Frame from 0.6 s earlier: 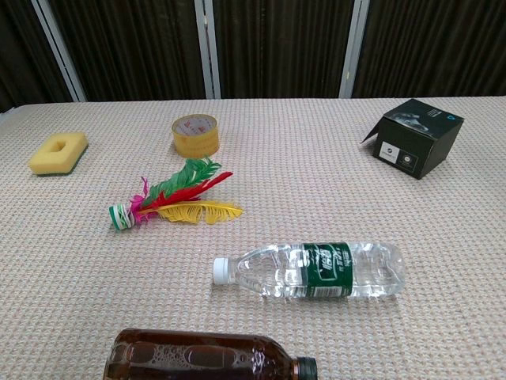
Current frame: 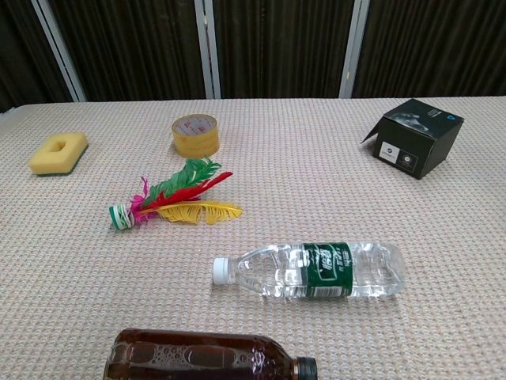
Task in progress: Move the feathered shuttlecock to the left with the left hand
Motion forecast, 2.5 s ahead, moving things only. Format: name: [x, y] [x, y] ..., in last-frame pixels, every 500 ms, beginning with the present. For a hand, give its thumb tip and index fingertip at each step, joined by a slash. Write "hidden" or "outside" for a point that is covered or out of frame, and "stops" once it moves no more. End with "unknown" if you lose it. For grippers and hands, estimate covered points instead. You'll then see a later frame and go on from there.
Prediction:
colorful feathered shuttlecock: [176, 198] [176, 198] [176, 198] [174, 200] [152, 186] [67, 199]
left robot hand: outside [104, 196]/[112, 165] [165, 204]/[172, 176] [202, 199]/[201, 186] [179, 171]/[176, 143] outside

